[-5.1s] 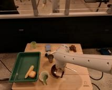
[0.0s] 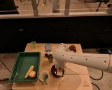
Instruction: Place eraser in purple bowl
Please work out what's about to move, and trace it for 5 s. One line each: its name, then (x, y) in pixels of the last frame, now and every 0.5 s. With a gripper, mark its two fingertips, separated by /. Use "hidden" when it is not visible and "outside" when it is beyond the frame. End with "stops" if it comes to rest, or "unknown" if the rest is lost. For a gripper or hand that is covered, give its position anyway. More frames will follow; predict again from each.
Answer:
rectangular eraser: (60, 71) (60, 71) (59, 71) (59, 70) (59, 70) (58, 71) stops
robot's right gripper: (59, 70)/(59, 70) (59, 70)/(59, 70) (59, 70)/(59, 70) (60, 70)/(59, 70) (62, 69)/(54, 69) (64, 69)/(51, 69) stops

